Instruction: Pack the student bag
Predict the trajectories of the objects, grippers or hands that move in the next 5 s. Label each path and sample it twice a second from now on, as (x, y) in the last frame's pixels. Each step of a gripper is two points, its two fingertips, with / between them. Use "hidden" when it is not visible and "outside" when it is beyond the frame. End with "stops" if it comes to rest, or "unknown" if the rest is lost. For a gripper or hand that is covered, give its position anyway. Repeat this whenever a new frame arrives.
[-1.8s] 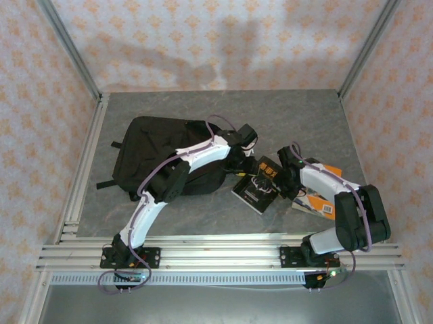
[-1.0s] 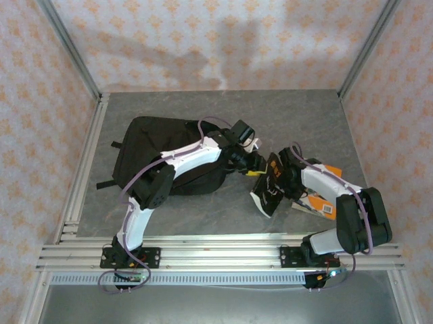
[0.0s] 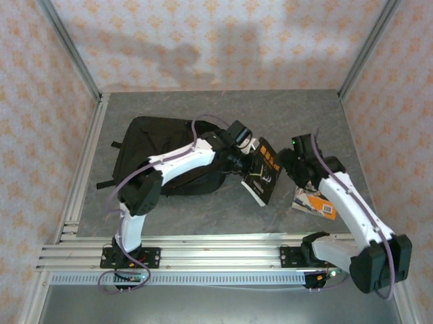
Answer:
black book with antler cover: (262, 171) (266, 139) (252, 129) (249, 130) (252, 133) (251, 137) (251, 139) (251, 138) (248, 139) (242, 124) (230, 101)
robot's left gripper: (258, 173)/(261, 173) (261, 145)/(264, 144) (247, 135)/(248, 133) (239, 137)/(245, 132) (232, 129)/(234, 126) (233, 127)/(234, 127) (231, 132)/(232, 132) (235, 129)/(238, 126) (239, 130)/(240, 128) (225, 118)/(226, 115) (218, 99)/(218, 97)
robot's right gripper: (280, 161)/(295, 175) (280, 135)/(296, 154) (261, 119)/(264, 136) (262, 126)/(263, 128) (264, 130)/(265, 132) (262, 128)/(267, 141) (262, 129)/(264, 137) (264, 134)/(265, 136) (266, 135)/(267, 137) (275, 130)/(283, 151) (260, 111)/(254, 135)

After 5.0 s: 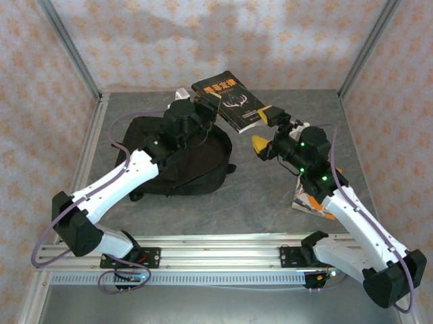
black backpack: (172, 156) (172, 156) (172, 156) (172, 156) (172, 156) (175, 157) (180, 159) (186, 165) stops
black book with antler cover: (230, 101) (237, 106) (261, 135) (277, 162) (279, 169) (276, 167) (273, 164) (246, 149) (226, 140) (213, 137) (214, 139)
robot's left gripper: (218, 99)/(218, 97) (221, 108)/(222, 105) (208, 120)/(220, 110) (205, 149)/(225, 154) (212, 155)/(229, 161) (218, 160)/(218, 160) (217, 148)/(217, 148) (203, 148)/(203, 148) (184, 150)/(199, 148) (197, 141)/(217, 141) (211, 146)/(211, 146)
robot's right gripper: (260, 111)/(254, 135) (255, 109)/(254, 113) (272, 132)/(274, 134) (290, 160)/(292, 162) (289, 165)/(291, 167) (287, 166)/(289, 168) (283, 159)/(285, 161) (264, 140)/(266, 142) (230, 132)/(231, 135) stops

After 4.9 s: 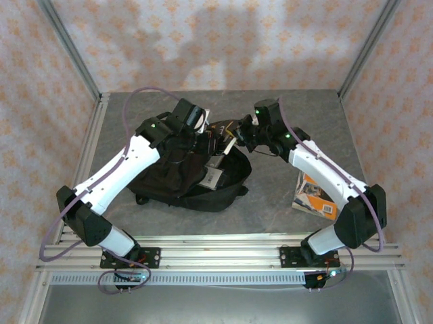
black book with antler cover: (213, 138) (219, 146) (216, 152) (214, 150) (215, 153) (216, 165) (198, 150) (189, 160) hidden hidden hidden
orange book: (317, 190) (317, 190) (317, 190) (317, 190) (317, 190) (317, 190) (317, 190) (317, 190) (317, 190) (317, 190) (295, 185)
robot's left gripper: (212, 146)/(212, 146) (186, 131)/(186, 131) (194, 131)/(211, 130) (213, 147)/(221, 147) (209, 146)/(209, 146) (183, 133)/(183, 133) (184, 128)/(184, 128) (192, 130)/(192, 130) (231, 140)/(246, 141) (274, 161)/(288, 162) (274, 169)/(288, 170)
robot's right gripper: (227, 130)/(229, 133) (233, 138)/(234, 141) (229, 146)/(230, 148) (225, 143)/(227, 146) (226, 146)/(228, 149) (228, 155)/(230, 157) (212, 143)/(213, 145) (198, 145)/(214, 155) (287, 139)/(303, 154) (334, 169)/(350, 188) (305, 172)/(316, 190)

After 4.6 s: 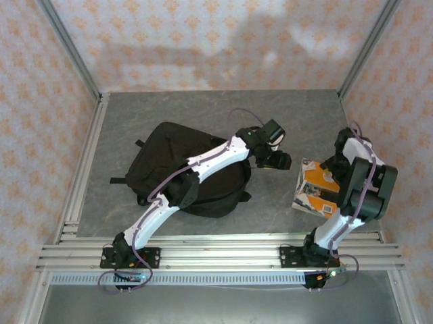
orange book: (317, 190) (289, 184) (277, 182) (274, 182) (269, 180) (268, 178) (281, 155) (276, 131) (254, 115) (242, 107) (241, 128)
robot's left gripper: (273, 166)/(287, 167) (273, 169)/(287, 171) (260, 171)/(273, 172) (260, 171)/(269, 172) (257, 169)/(261, 169) (256, 169)/(259, 169) (250, 159)/(264, 158) (220, 130)/(241, 124) (220, 131)/(233, 123) (223, 111)/(223, 101) (224, 118)/(224, 112)
robot's right gripper: (329, 175)/(345, 192) (296, 171)/(307, 188) (296, 173)/(312, 186) (286, 176)/(298, 184) (280, 172)/(289, 180) (273, 171)/(280, 179) (295, 158)/(296, 159) (267, 126)/(268, 126) (252, 114)/(252, 115) (254, 104)/(254, 106) (253, 128)/(254, 129)

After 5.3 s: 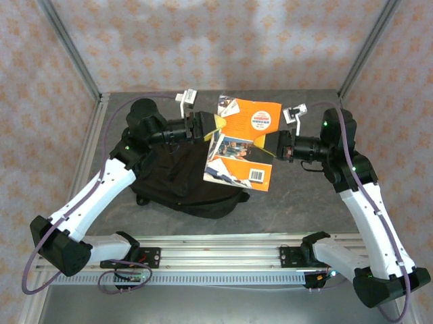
orange book: (242, 143) (242, 137) (227, 118) (216, 103) (212, 87) (210, 82) (222, 96) (273, 137) (279, 147) (271, 148) (256, 155)
robot's left gripper: (224, 125)/(225, 122) (229, 125)/(229, 125) (204, 97)/(204, 96) (198, 88)/(198, 87) (193, 79)/(193, 78) (191, 72)/(191, 71) (194, 88)/(194, 87) (213, 133)/(238, 130) (182, 159)/(205, 168) (188, 159)/(188, 159) (184, 147)/(184, 146)
robot's right gripper: (255, 143)/(255, 143) (254, 138)/(257, 143) (263, 102)/(258, 117) (249, 107)/(245, 122) (241, 108)/(236, 127) (239, 107)/(233, 125) (231, 105)/(231, 106) (280, 143)/(281, 145) (285, 166)/(287, 167) (274, 158)/(276, 159) (266, 155)/(267, 156)

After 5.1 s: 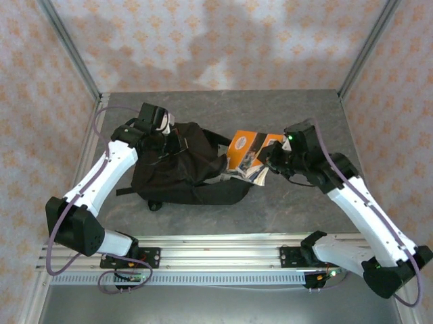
black backpack: (189, 165) (194, 167) (194, 167) (194, 167) (192, 175) (191, 173) (191, 173) (192, 171) (194, 170) stops
orange book: (253, 157) (244, 161) (243, 161) (246, 161) (250, 155) (251, 145) (233, 167) (213, 164) (202, 163) hidden hidden
robot's left gripper: (185, 146)/(185, 146) (193, 141)/(212, 137) (216, 158)/(235, 164) (217, 164)/(217, 164) (181, 149)/(181, 149) (173, 142)/(173, 142) (178, 137)/(178, 137) (179, 136)/(180, 136) (187, 138)/(187, 138) (204, 146)/(210, 145) (184, 140)/(202, 135)
robot's right gripper: (259, 156)/(260, 158) (250, 159)/(251, 160) (249, 159)/(250, 161) (253, 160)/(254, 162) (259, 156)/(260, 158) (263, 146)/(264, 148) (253, 163)/(253, 165) (232, 155)/(233, 157) (208, 160)/(209, 162) (226, 149)/(241, 159) (262, 161)/(272, 164)

